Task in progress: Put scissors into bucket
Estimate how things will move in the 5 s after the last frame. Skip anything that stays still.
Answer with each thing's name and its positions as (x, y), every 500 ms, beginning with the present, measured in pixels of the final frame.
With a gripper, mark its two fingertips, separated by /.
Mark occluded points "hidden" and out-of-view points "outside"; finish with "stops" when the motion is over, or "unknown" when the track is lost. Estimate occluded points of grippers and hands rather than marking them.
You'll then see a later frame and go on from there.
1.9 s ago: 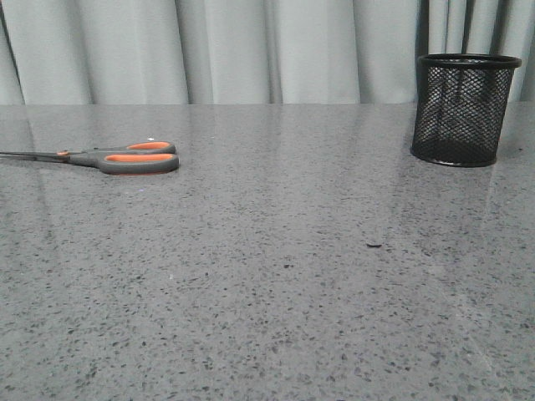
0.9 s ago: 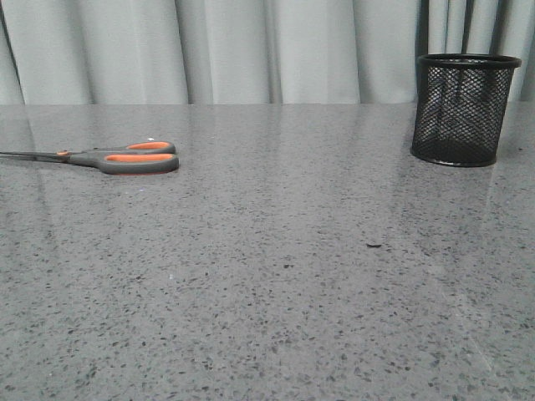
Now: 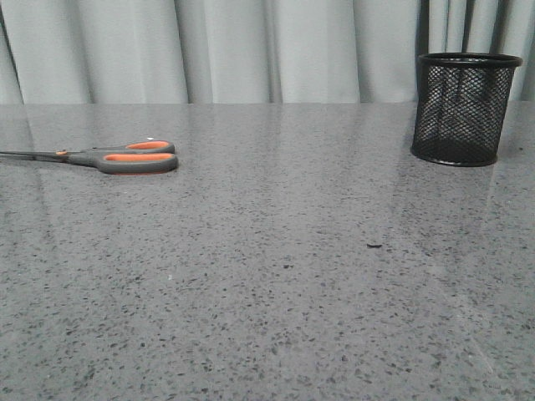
robot's left gripper: outside outside outside outside (17, 10)/(19, 13) (71, 105)/(60, 118) (80, 145)/(69, 157) (81, 150)/(69, 162) (82, 154)/(70, 165) (80, 155)/(74, 161) outside

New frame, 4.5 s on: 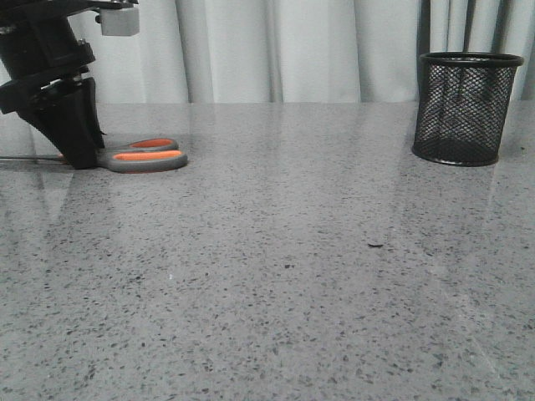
grey and orange scissors: (99, 157) hidden hidden hidden hidden hidden hidden hidden hidden (493, 57) (492, 67)
robot's left gripper: (80, 155)/(74, 161) outside outside outside outside outside outside outside stops

